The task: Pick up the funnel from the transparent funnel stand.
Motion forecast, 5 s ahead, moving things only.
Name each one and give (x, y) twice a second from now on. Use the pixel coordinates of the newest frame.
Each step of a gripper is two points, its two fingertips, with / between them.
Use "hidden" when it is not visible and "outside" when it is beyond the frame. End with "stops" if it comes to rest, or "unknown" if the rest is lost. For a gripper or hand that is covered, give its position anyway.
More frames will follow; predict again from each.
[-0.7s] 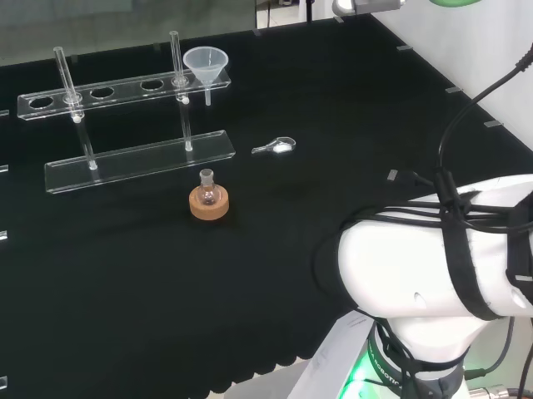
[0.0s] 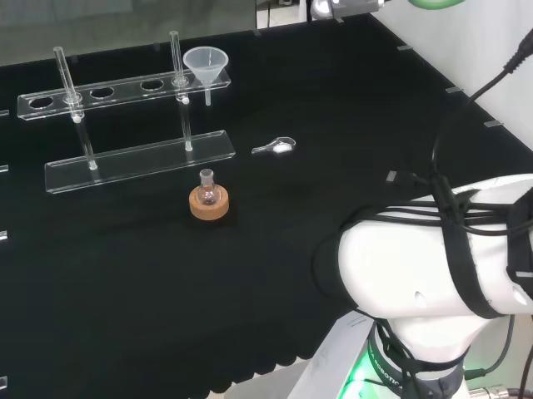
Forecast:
robot gripper: outside outside outside (230, 19)/(289, 11) (210, 32)/(268, 17) (196, 42)/(248, 22) (187, 64)/(235, 38) (185, 76)/(230, 49) (184, 84)/(224, 57) (187, 86)/(219, 64) (189, 79)/(219, 58)

